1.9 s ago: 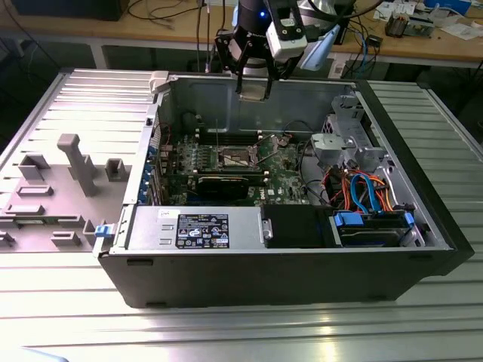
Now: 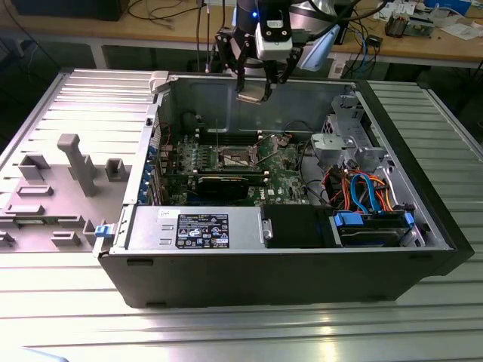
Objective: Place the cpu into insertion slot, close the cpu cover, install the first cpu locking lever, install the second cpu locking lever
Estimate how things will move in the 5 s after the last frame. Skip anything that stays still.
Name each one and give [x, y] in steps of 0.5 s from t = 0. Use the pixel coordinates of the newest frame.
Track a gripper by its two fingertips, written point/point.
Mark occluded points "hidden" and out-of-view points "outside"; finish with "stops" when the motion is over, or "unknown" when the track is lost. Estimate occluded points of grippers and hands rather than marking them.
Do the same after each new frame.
silver CPU chip: [252, 94] [251, 94] [250, 95] [249, 95] [248, 95] [247, 95] [246, 96] stops
gripper: [265, 98]/[242, 92] [264, 99]/[241, 92] [263, 99]/[241, 92] [262, 99]/[240, 92] [261, 100]/[239, 91] [260, 100]/[238, 92] [258, 101]/[237, 92] [257, 101]/[237, 92] stops

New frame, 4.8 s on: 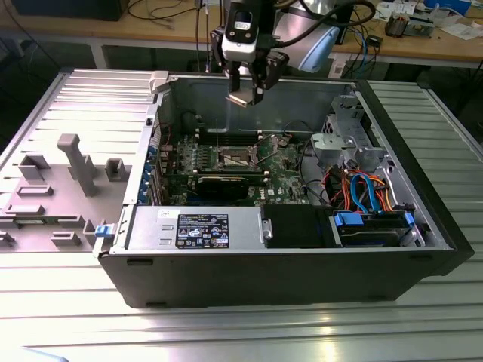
gripper: [255, 103]/[236, 92] [254, 103]/[236, 93] [253, 104]/[235, 93] [252, 105]/[235, 93] [252, 105]/[235, 94] [252, 106]/[236, 94] [251, 108]/[237, 95] stops

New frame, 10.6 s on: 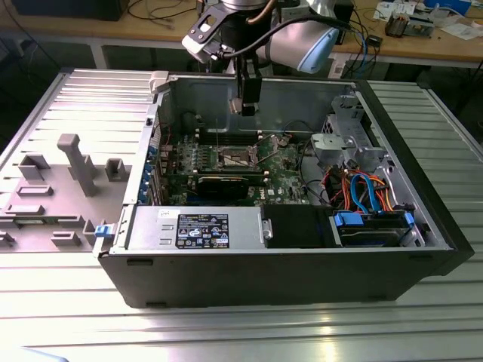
silver CPU chip: [244, 106] [244, 106] [244, 106] [244, 106] [244, 107] [244, 108] [244, 109] [244, 112] [244, 114] stops
gripper: [247, 115]/[244, 100] [247, 115]/[244, 100] [247, 115]/[244, 100] [247, 116]/[244, 101] [247, 117]/[244, 102] [246, 119]/[244, 104] [246, 119]/[244, 104] [246, 121]/[244, 106] [245, 124]/[244, 109] stops

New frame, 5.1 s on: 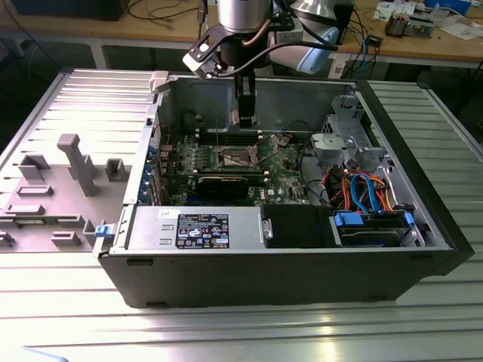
silver CPU chip: [244, 118] [243, 121] [242, 124] [242, 126] [242, 128] [242, 130] [242, 132] [242, 135] [241, 137] stops
gripper: [245, 127]/[243, 112] [244, 130]/[243, 115] [244, 135]/[243, 120] [244, 135]/[243, 120] [244, 135]/[243, 120] [244, 135]/[243, 120] [243, 138]/[242, 124] [243, 143]/[242, 129] [242, 147]/[241, 132] stops

